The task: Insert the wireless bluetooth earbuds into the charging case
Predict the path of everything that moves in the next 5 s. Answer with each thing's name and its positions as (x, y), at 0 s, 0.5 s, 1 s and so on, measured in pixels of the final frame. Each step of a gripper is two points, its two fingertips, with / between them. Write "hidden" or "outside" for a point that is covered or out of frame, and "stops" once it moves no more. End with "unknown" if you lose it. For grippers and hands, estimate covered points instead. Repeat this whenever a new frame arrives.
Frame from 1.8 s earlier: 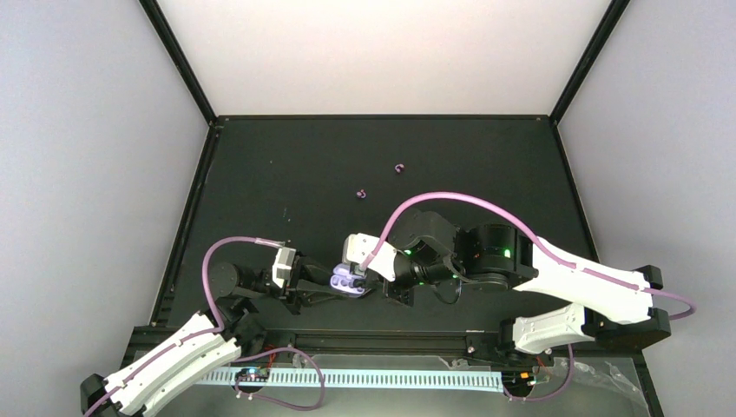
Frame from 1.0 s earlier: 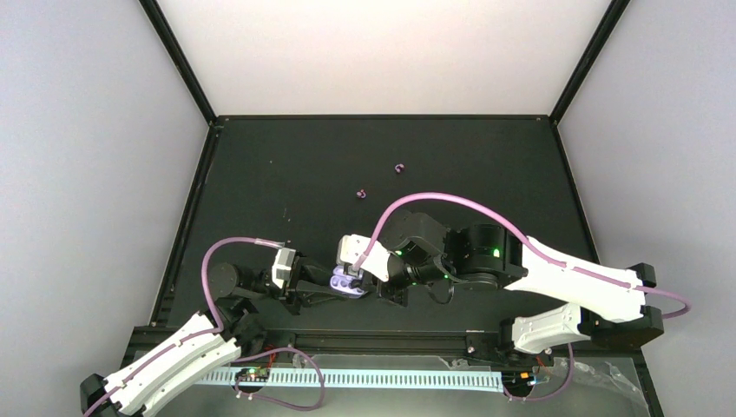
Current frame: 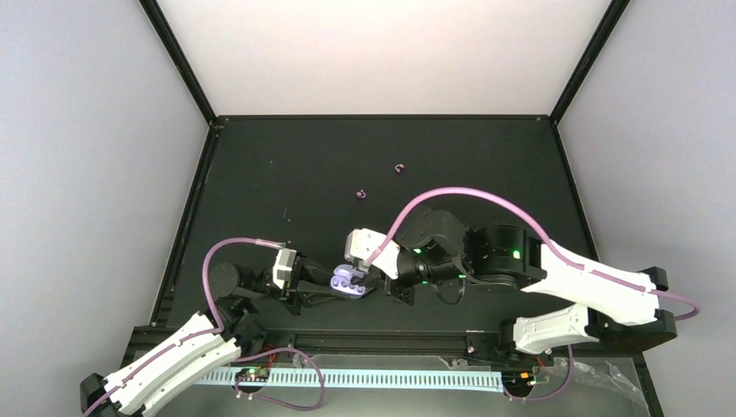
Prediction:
right gripper: (361, 282)/(361, 272) (402, 240)/(400, 232) (413, 248)/(410, 241) (410, 247)/(407, 240) (397, 177)/(395, 171) (405, 168)/(397, 156) (403, 168)/(395, 158) (403, 171)/(396, 164) (404, 174)/(398, 168) (405, 181)/(398, 172) (404, 165)/(389, 156)

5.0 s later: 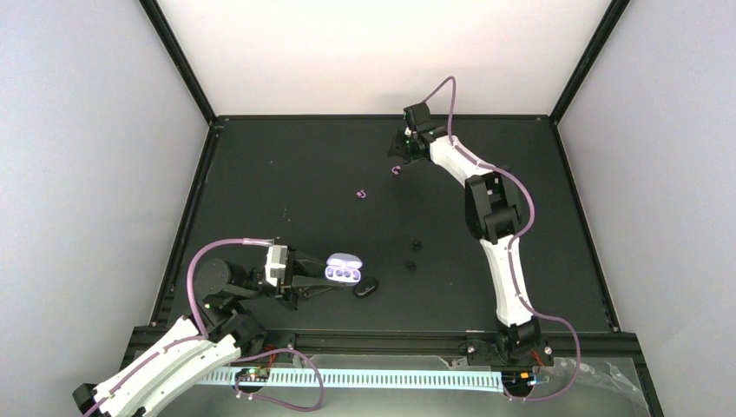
purple earbud: (396, 170) (395, 172) hidden (399, 180) (399, 180) (399, 181) (399, 184) hidden (400, 234) hidden hidden
right gripper: (404, 164)/(389, 154) (400, 168)/(383, 163) (403, 187)/(386, 184) (405, 186)/(387, 178) (401, 175)/(383, 165) (400, 179)/(387, 174) (404, 201)/(391, 194) (412, 241)/(398, 231) (409, 242)/(389, 231) (409, 242)/(388, 232) (407, 247)/(388, 239)

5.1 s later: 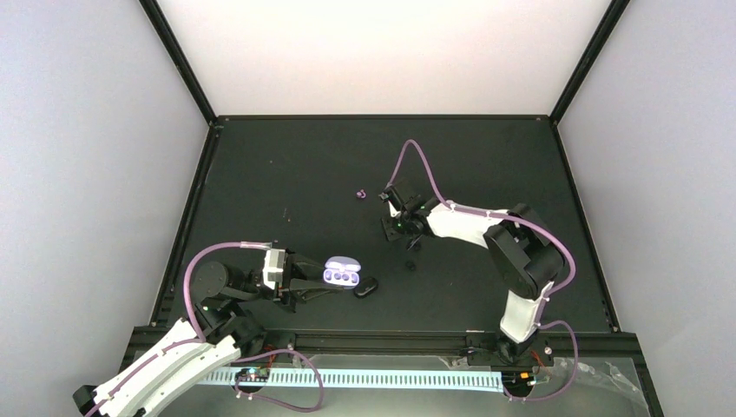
lavender charging case: (342, 272) (342, 271) (343, 271) (343, 271) (344, 271) (344, 271) (344, 271) (343, 269) (343, 265) (349, 235) (324, 234)
purple earbud: hidden hidden hidden hidden hidden hidden hidden hidden (403, 232) (357, 269) (344, 278)
left gripper: (347, 273)/(345, 289) (348, 272)/(346, 289) (348, 272)/(346, 288) (349, 272)/(347, 288) (350, 272)/(347, 288) (350, 272)/(347, 288) (350, 272)/(347, 288) (349, 270)/(347, 287) (348, 266)/(346, 282) (351, 236)/(353, 251) (326, 236)/(331, 250)
right gripper: (407, 248)/(388, 241) (410, 249)/(390, 240) (409, 244)/(389, 236) (410, 243)/(390, 233) (412, 241)/(391, 230) (412, 239)/(394, 227) (411, 238)/(397, 226) (414, 238)/(401, 227) (422, 241)/(407, 228) (440, 242)/(423, 229) (393, 253)/(382, 248)

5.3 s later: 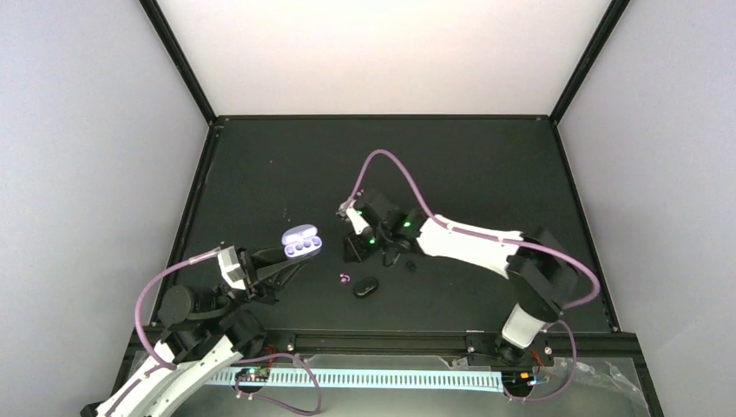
lavender charging case: (301, 241) (302, 244) (302, 245) (302, 245) (302, 245) (302, 245) (302, 245) (302, 245) (318, 227) (337, 192) (348, 175)
purple earbud: (344, 278) hidden (348, 281) (347, 283) hidden hidden hidden hidden (379, 214) (390, 184) (375, 164)
left gripper: (304, 243)/(309, 258) (304, 246)/(310, 261) (305, 248)/(311, 263) (305, 248)/(311, 263) (305, 248)/(311, 263) (305, 248)/(311, 263) (305, 248)/(311, 263) (305, 248)/(311, 263) (319, 230)/(325, 244) (338, 196)/(346, 208) (348, 178)/(358, 190)
right gripper: (354, 260)/(344, 260) (351, 275)/(342, 271) (352, 283)/(345, 279) (350, 283)/(343, 279) (347, 287)/(341, 283) (347, 289)/(341, 284) (349, 287)/(344, 284) (357, 265)/(354, 261) (377, 228)/(374, 222) (394, 186)/(393, 179) (379, 167)/(378, 159)

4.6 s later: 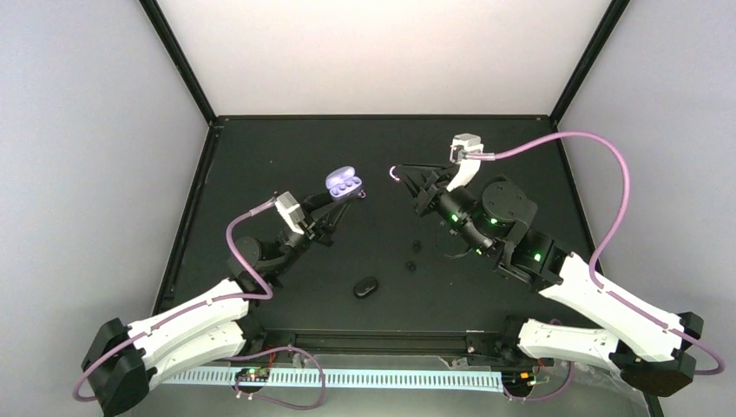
lavender charging case: (343, 182) (349, 174) (352, 171) (351, 169) (351, 168) (351, 167) (351, 167) (349, 166) (349, 174) (361, 194) (384, 223)
purple earbud: (394, 173) (371, 164) (363, 165) (358, 164) (357, 163) (356, 162) (354, 163) (353, 162) (354, 168) (367, 190) (391, 220)
left gripper: (343, 185)/(352, 197) (349, 177)/(359, 189) (351, 175)/(362, 188) (350, 174)/(362, 185) (350, 172)/(361, 184) (350, 172)/(361, 183) (350, 172)/(361, 183) (348, 171)/(359, 182) (349, 178)/(359, 190) (361, 198)/(368, 211) (386, 226)/(387, 241)
right gripper: (398, 175)/(398, 167) (375, 166)/(374, 158) (365, 167)/(364, 159) (361, 165)/(360, 157) (360, 164)/(359, 156) (358, 164)/(357, 155) (356, 164)/(355, 155) (359, 164)/(357, 156) (371, 165)/(376, 155) (385, 181)/(395, 169) (398, 225)/(400, 217)

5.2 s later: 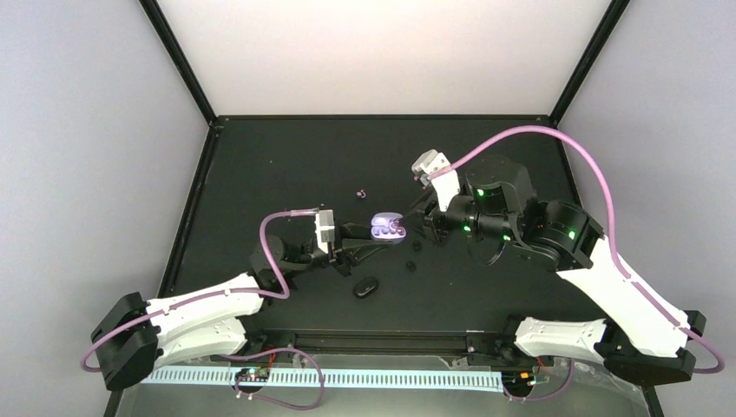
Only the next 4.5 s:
lavender charging case: (389, 227) (391, 229) (392, 229) (392, 228) (392, 229) (392, 234) (393, 238) (393, 240) stops
left gripper: (391, 229)/(391, 244) (394, 231)/(393, 245) (396, 231)/(394, 245) (395, 230)/(394, 245) (395, 231)/(393, 246) (396, 237)/(393, 251) (396, 240)/(392, 255) (397, 243)/(392, 257) stops
right gripper: (407, 225)/(407, 215) (404, 230)/(404, 222) (400, 232)/(400, 226) (395, 233)/(395, 226) (391, 233)/(391, 226) (389, 238)/(391, 231) (394, 241)/(395, 235) (396, 243)/(397, 236) (398, 243)/(398, 237) (386, 249)/(388, 242)

